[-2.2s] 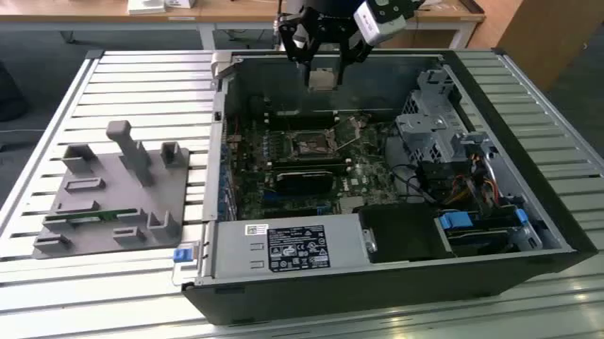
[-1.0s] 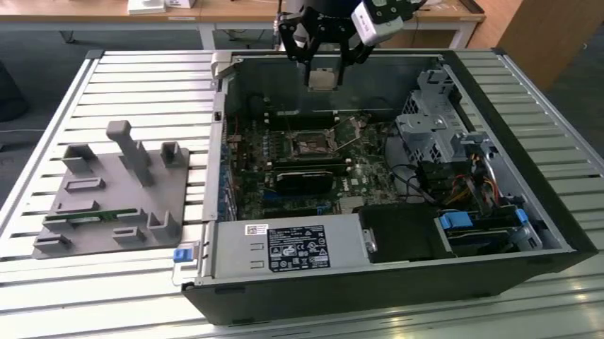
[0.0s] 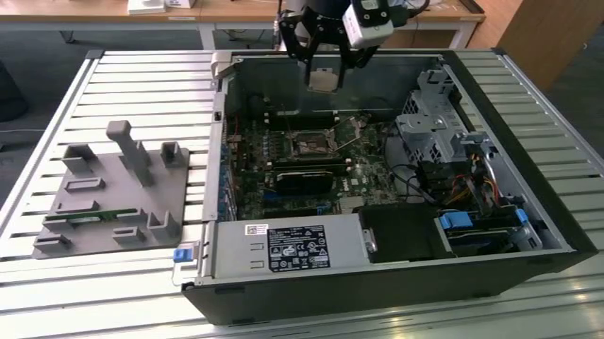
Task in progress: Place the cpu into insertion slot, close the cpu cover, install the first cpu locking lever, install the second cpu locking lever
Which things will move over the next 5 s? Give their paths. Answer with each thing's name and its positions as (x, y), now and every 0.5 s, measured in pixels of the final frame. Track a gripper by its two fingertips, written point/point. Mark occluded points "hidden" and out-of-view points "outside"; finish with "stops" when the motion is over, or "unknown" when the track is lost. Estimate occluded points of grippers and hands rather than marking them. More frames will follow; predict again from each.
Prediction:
silver CPU chip: (323, 81) (322, 82) (320, 82) (318, 84) (316, 86) (317, 88) (317, 90) (317, 92) (317, 94) stops
gripper: (337, 91)/(310, 87) (337, 92)/(310, 87) (334, 92)/(307, 87) (330, 93)/(304, 88) (330, 96)/(304, 89) (330, 99)/(305, 91) (330, 102)/(306, 93) (330, 105)/(308, 94) (330, 108)/(309, 96) stops

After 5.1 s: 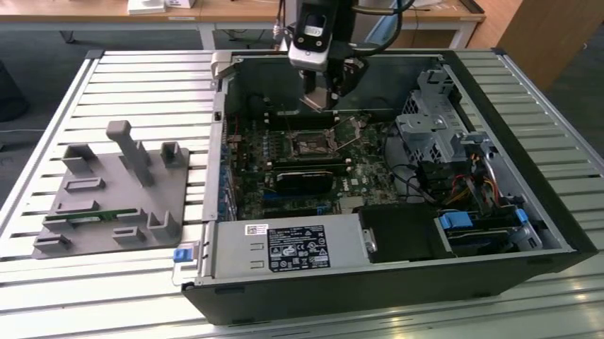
silver CPU chip: (316, 98) (316, 100) (316, 103) (316, 105) (316, 107) (316, 109) (315, 110) (314, 111) (313, 113) stops
gripper: (330, 113)/(311, 99) (329, 114)/(311, 101) (329, 116)/(311, 103) (329, 118)/(311, 105) (328, 121)/(310, 107) (328, 123)/(310, 109) (327, 124)/(310, 110) (325, 125)/(310, 111) (324, 128)/(310, 112) (323, 131)/(310, 115) (323, 134)/(311, 118)

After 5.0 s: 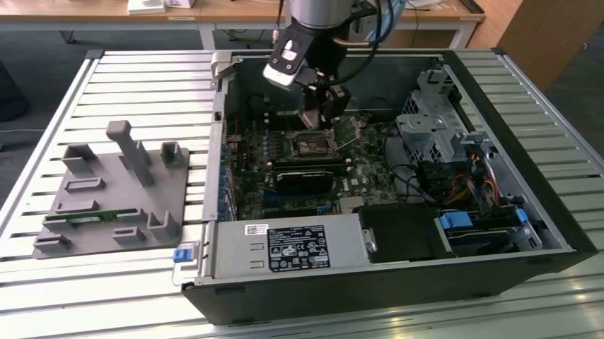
silver CPU chip: (311, 116) (311, 117) (311, 119) (311, 121) (312, 122) (312, 123) (312, 124) (312, 125) (312, 127) stops
gripper: (323, 134)/(311, 118) (322, 136)/(312, 120) (322, 137)/(312, 121) (322, 138)/(312, 122) (322, 139)/(312, 123) (321, 140)/(313, 123) (321, 141)/(313, 124) (320, 143)/(313, 126) (320, 145)/(313, 128) stops

